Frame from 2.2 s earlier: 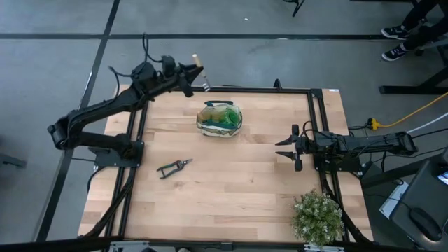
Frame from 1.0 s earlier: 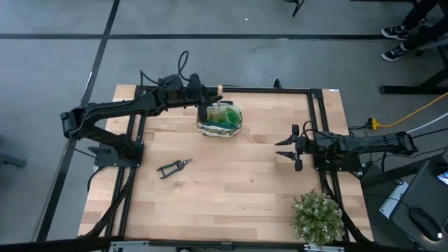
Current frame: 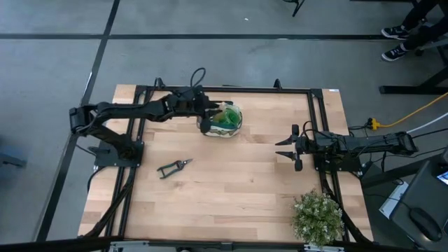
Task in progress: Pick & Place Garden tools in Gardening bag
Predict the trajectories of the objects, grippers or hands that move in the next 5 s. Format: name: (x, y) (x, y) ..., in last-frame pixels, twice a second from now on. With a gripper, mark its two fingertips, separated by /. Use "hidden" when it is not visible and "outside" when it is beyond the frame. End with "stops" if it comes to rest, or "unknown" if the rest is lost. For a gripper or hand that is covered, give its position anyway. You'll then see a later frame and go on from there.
robot's left gripper: (221, 108)/(221, 110) (222, 112)/(222, 115) (219, 115)/(219, 117) (218, 115)/(219, 118) (217, 116)/(218, 119) (218, 115)/(219, 119) (219, 111)/(221, 116) (220, 103)/(222, 109) (216, 99)/(218, 105) (208, 115)/(209, 121) (181, 140)/(180, 146)

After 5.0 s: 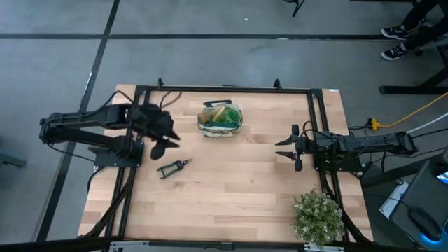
green pruning shears: (174, 168) (174, 168) (174, 168) (174, 168) (174, 168) hidden (179, 169) (186, 169) (191, 168) (195, 168) (198, 161)
robot's left gripper: (181, 140)/(180, 146) (169, 152)/(170, 158) (166, 163)/(167, 168) (168, 168)/(169, 174) (169, 168)/(170, 174) (170, 170)/(170, 171) (173, 172)/(173, 173) (181, 174)/(181, 175) (187, 174)/(187, 175) (193, 174)/(193, 175) (197, 169)/(197, 170)

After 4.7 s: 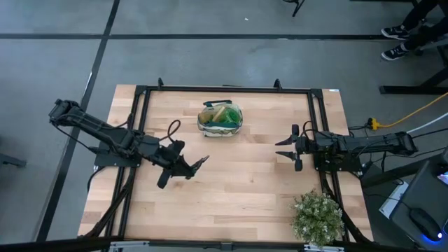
green pruning shears: (196, 167) (199, 157) (203, 139) (207, 117) (210, 107) (215, 105) (219, 104) (220, 105) (220, 107) (220, 108) (219, 111)
robot's left gripper: (195, 173)/(194, 174) (199, 164)/(199, 165) (203, 146)/(203, 147) (207, 122)/(207, 123) (214, 109)/(214, 110) (219, 107)/(219, 108) (223, 111)/(223, 112) (222, 109)/(222, 110) (221, 111)/(221, 113) (218, 116)/(218, 117) (218, 115)/(219, 118)

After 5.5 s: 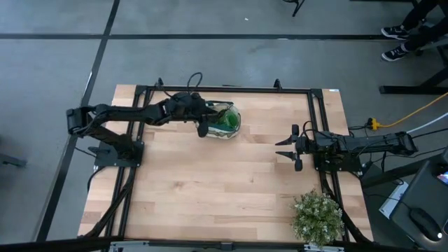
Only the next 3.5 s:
robot's left gripper: (217, 113)/(218, 117) (207, 96)/(209, 100) (196, 90)/(198, 94) (189, 108)/(189, 113) (186, 120)/(186, 124) stops

